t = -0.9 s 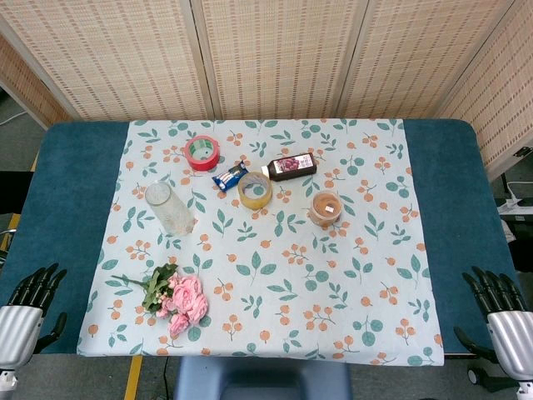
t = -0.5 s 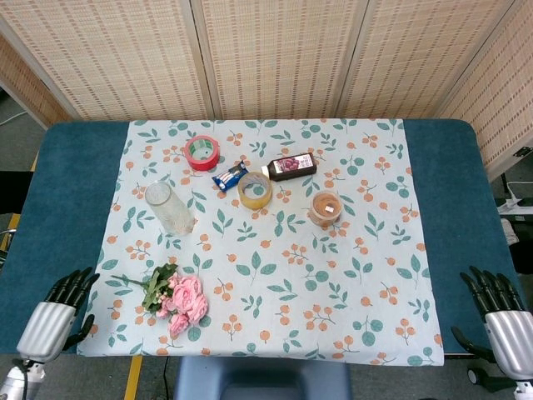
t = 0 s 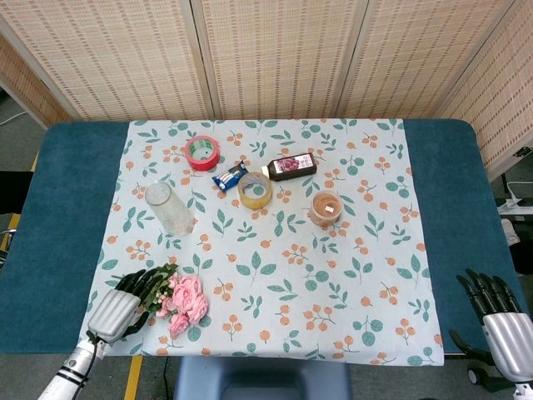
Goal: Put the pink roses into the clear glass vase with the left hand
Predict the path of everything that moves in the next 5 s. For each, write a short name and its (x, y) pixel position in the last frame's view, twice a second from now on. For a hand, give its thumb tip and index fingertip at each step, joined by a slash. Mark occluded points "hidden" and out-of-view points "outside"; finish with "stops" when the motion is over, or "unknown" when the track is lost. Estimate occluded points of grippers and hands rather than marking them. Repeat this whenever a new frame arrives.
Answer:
pink rose bouquet: (172, 297) (171, 295) (168, 288) (157, 266) (76, 194) (89, 136) (140, 126) (155, 136) (159, 150) (179, 165) (153, 181)
left robot hand: (148, 312)/(162, 276) (160, 306)/(174, 279) (159, 305)/(167, 275) (152, 288)/(147, 256) (94, 223)/(87, 199) (113, 170)/(106, 150) (154, 160)/(149, 140) (165, 167)/(160, 148) (166, 178)/(157, 156) (172, 195)/(159, 142) (152, 206)/(134, 160)
right robot hand: (451, 331)/(457, 276) (452, 332)/(459, 276) (453, 332)/(460, 276) (453, 333)/(460, 277) (454, 331)/(462, 276) (457, 328)/(465, 273) (463, 326)/(472, 271) (465, 326)/(477, 271) (468, 327)/(481, 272) (470, 327)/(483, 272) (466, 328)/(477, 273)

